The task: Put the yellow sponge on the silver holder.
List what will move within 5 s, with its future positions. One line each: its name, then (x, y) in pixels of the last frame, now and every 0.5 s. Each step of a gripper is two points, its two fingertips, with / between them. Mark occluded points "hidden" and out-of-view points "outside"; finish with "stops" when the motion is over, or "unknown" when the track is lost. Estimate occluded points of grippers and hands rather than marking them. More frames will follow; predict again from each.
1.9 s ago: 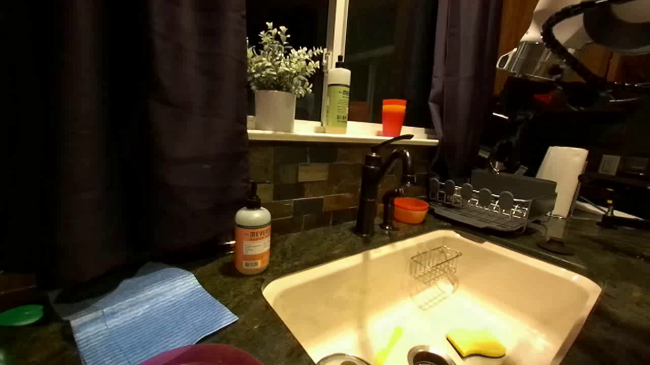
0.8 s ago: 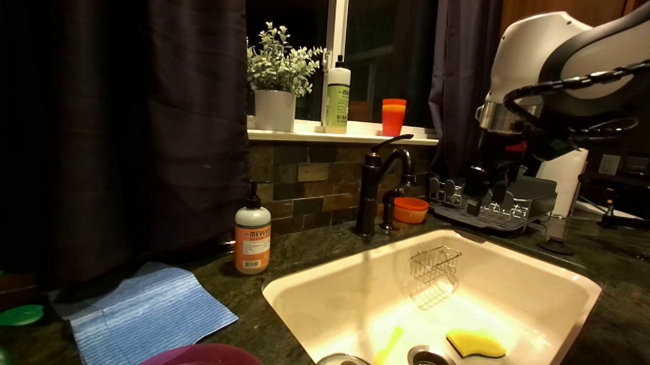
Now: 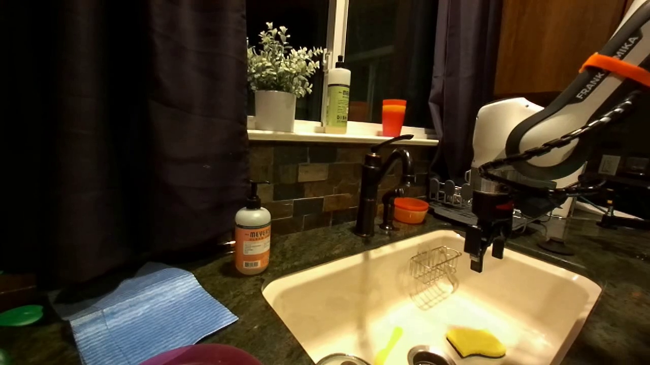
yellow sponge: (476, 343) (476, 343) (476, 343) (476, 343) (476, 343) (476, 343) (476, 343) (476, 343) (475, 342) (475, 335) (474, 322)
gripper: (496, 257)/(477, 270) (497, 283)/(481, 297) (500, 288)/(482, 302) (498, 304)/(478, 320) (496, 316)/(477, 336) (481, 316)/(462, 337) (475, 322)/(454, 340) (465, 327)/(446, 341) (456, 332)/(444, 340) (452, 329)/(450, 331) (452, 315)/(450, 316)

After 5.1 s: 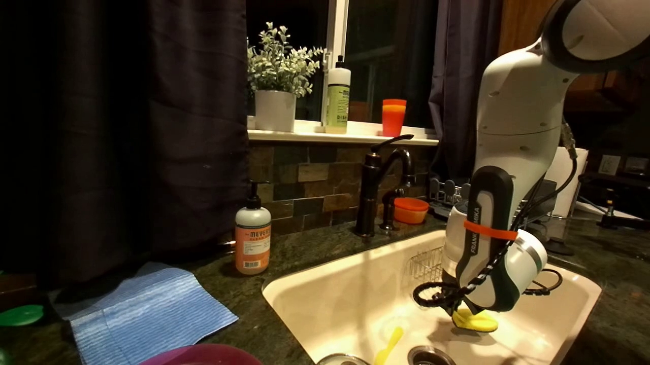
yellow sponge: (474, 320) (462, 289) (449, 259) (443, 234) (447, 229) (448, 229) (447, 229) (446, 229) (444, 229) stops
gripper: (451, 312)/(449, 313) (445, 284)/(443, 285) (428, 251)/(425, 253) (421, 227)/(418, 228) (426, 220)/(424, 221) stops

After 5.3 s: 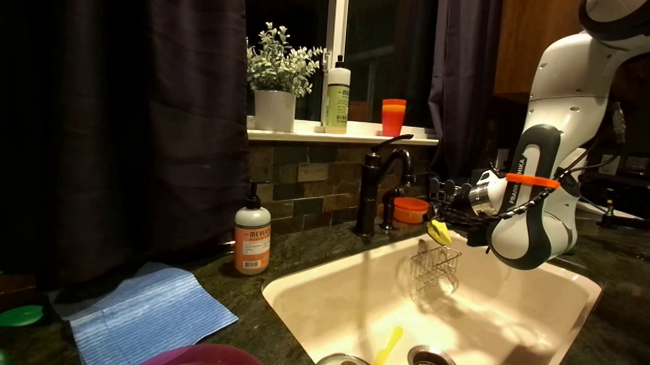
yellow sponge: (439, 232) (435, 234) (433, 235) (435, 248) (437, 259) stops
gripper: (426, 218)/(424, 218) (422, 219)/(420, 220) (420, 221)/(418, 221) (418, 221)/(412, 222) (425, 218)/(408, 219) (440, 207)/(419, 210) (455, 218)/(434, 227) (483, 240)/(465, 252) (492, 248)/(475, 263) (497, 239)/(479, 256) (501, 211)/(480, 225)

